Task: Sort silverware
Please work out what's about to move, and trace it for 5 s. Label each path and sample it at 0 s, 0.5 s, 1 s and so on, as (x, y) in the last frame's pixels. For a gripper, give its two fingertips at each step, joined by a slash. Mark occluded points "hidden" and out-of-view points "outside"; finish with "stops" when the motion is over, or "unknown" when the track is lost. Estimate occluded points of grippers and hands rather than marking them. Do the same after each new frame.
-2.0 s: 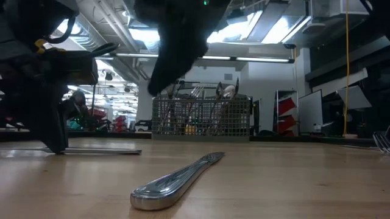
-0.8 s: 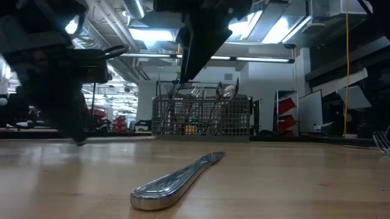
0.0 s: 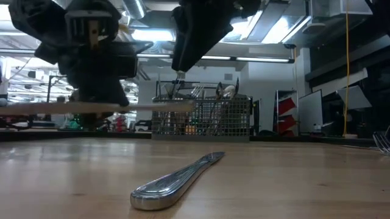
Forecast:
silver table knife: (91, 108) (111, 86) (120, 71) (124, 64) (146, 58) (180, 52) (204, 54) (184, 58) (167, 34) stops
robot's left gripper: (125, 112)/(125, 108) (141, 97)/(141, 91) (152, 70)/(152, 63) (153, 67)/(153, 60) (161, 55)/(160, 49) (174, 42)/(173, 38) (162, 28)/(162, 27) (157, 45)/(158, 44) (156, 43)/(156, 41) (153, 42)/(156, 39) (154, 32)/(156, 29)
robot's right gripper: (183, 70)/(177, 69) (180, 69)/(174, 68) (178, 69)/(174, 67) (172, 66)/(170, 65) (181, 71)/(181, 70) (212, 58)/(211, 58) (225, 51)/(225, 51) (198, 59)/(199, 60) (180, 40)/(181, 41) stops

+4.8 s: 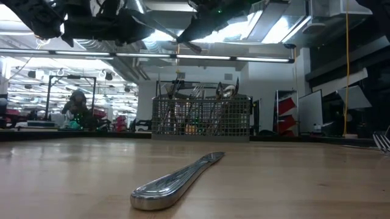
silver table knife: (166, 32) (165, 32) (165, 34) (164, 36) (162, 42) (158, 44) (155, 45) (151, 61) (152, 83) (154, 91) (156, 99)
robot's left gripper: (152, 36)/(155, 32) (154, 29)/(156, 26) (155, 23)/(155, 22) (155, 26)/(155, 26) (154, 30)/(154, 30) (150, 35)/(150, 35) (148, 32)/(148, 32) (144, 46)/(144, 46) (149, 75)/(149, 75) (158, 90)/(159, 90) (160, 77)/(165, 76)
robot's right gripper: (179, 38)/(179, 39) (179, 38)/(179, 39) (179, 42)/(179, 42) (179, 42)/(179, 42) (179, 42)/(180, 43) (190, 43)/(192, 43) (206, 34)/(207, 32) (223, 34)/(224, 34) (231, 20)/(231, 23) (232, 43)/(232, 45) (236, 49)/(234, 53)

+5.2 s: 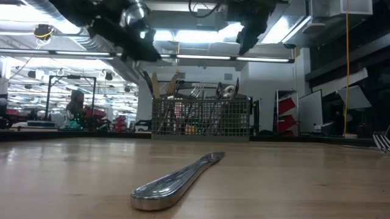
silver fork: (386, 148) (386, 148) (386, 148) (386, 148) (386, 148) (386, 148) (386, 148) (386, 148) (388, 149) (355, 145) (295, 125)
robot's left gripper: (158, 62)/(162, 60) (162, 52)/(166, 48) (192, 40)/(192, 34) (202, 64)/(202, 58) (214, 60)/(214, 54) (214, 60)/(214, 54) (214, 60)/(214, 54) (214, 60)/(214, 54) (214, 60)/(214, 54) (214, 60)/(214, 54) (194, 64)/(194, 57)
robot's right gripper: (244, 48)/(242, 53) (285, 52)/(282, 59) (314, 68)/(315, 78) (359, 104)/(358, 109) (374, 121)/(372, 124) (379, 123)/(377, 128) (389, 130)/(386, 135) (377, 136)/(373, 137) (387, 147)/(384, 148) (382, 145)/(381, 146) (302, 106)/(302, 107)

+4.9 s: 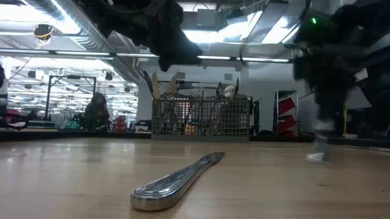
silver fork: (322, 140) (230, 70) (199, 58) (192, 80) (188, 100) (187, 110) stops
robot's left gripper: (202, 62)/(203, 55) (181, 69)/(182, 63) (181, 70)/(182, 64) (181, 70)/(182, 64) (181, 71)/(182, 65) (181, 71)/(182, 65) (180, 57)/(180, 46) (184, 45)/(183, 34) stops
robot's right gripper: (324, 122)/(324, 122) (250, 37)/(250, 37) (218, 23)/(218, 23) (200, 59)/(200, 59) (198, 70)/(197, 68) (210, 67)/(210, 60) (238, 47)/(239, 42) (313, 43)/(309, 51) outside outside outside

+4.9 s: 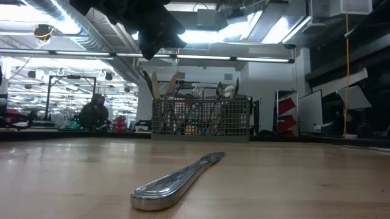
silver fork: hidden hidden hidden hidden hidden hidden (373, 134) (321, 100) (268, 66) (214, 52) (197, 66)
robot's left gripper: (185, 45)/(184, 33) (185, 44)/(184, 33) (185, 44)/(184, 33) (185, 44)/(184, 33) (185, 44)/(184, 33) (185, 45)/(184, 33) (189, 38)/(188, 27) (186, 27)/(187, 18) (183, 39)/(185, 33) (161, 43)/(164, 39) (159, 46)/(163, 42)
robot's right gripper: outside outside outside outside outside outside outside (316, 92)/(316, 92) (253, 48)/(253, 47) (199, 37)/(200, 37) (188, 31)/(188, 31)

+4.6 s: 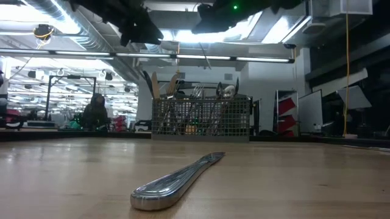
silver fork: (203, 50) (196, 70) (189, 90) (185, 103) (184, 105) stops
robot's left gripper: (161, 43)/(164, 39) (159, 48)/(162, 44) (158, 52)/(161, 49) (158, 52)/(161, 49) (157, 52)/(161, 50) (156, 54)/(160, 52) (159, 53)/(162, 48) (165, 42)/(165, 36) (169, 64)/(168, 59) (174, 62)/(173, 57) (174, 63)/(173, 57)
robot's right gripper: (195, 31)/(196, 31) (187, 38)/(188, 38) (186, 68)/(186, 68) (184, 75)/(185, 75) (183, 73)/(187, 74) (191, 39)/(195, 41) (225, 10)/(225, 15) (312, 31)/(308, 40) (377, 81)/(364, 87) outside outside

